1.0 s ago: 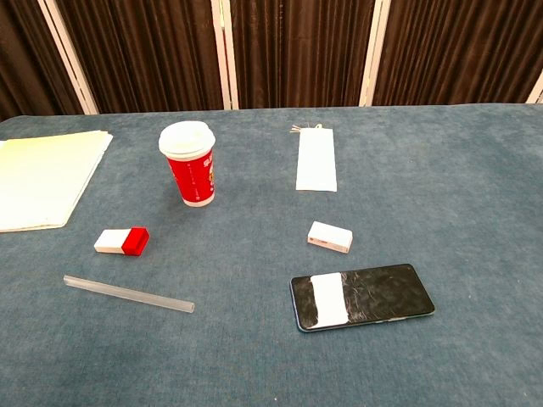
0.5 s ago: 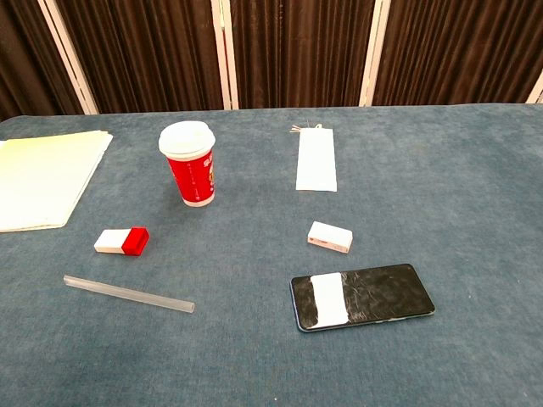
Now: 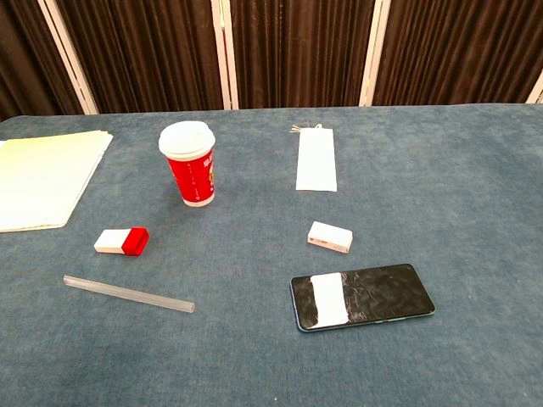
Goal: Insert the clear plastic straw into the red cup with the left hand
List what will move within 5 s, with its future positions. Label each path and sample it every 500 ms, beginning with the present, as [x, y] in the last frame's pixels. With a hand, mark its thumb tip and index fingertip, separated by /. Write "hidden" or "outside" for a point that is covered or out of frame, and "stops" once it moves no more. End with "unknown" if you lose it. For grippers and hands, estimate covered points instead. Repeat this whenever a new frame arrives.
clear plastic straw: [129, 294] [129, 294] [129, 294] [129, 294] [129, 294] [128, 295] [125, 300] [131, 229] [143, 105] [161, 49] [180, 47]
left robot hand: outside outside [0, 257]/[3, 240] [53, 271]/[66, 256] [98, 287]/[106, 276] [112, 299]/[123, 288] [118, 302]/[124, 293] [125, 236]/[129, 226] [135, 124]/[137, 113] [165, 54]/[163, 45] [184, 53]/[182, 44]

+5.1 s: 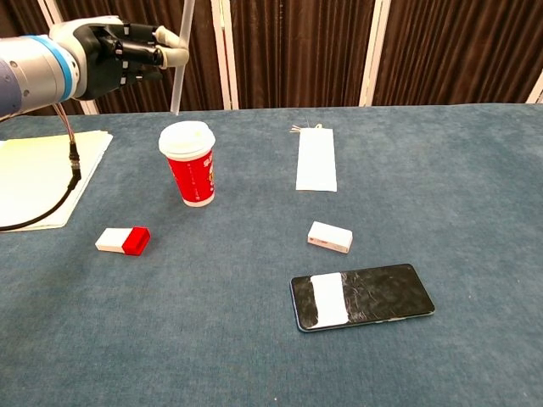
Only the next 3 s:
clear plastic straw: [183, 48] [194, 59] [205, 67] [202, 87] [194, 145] stops
left robot hand: [187, 56]/[185, 47] [197, 71]/[195, 62] [208, 84]/[205, 74] [207, 91]/[206, 80] [197, 98]/[201, 75] [152, 94]/[161, 54] outside

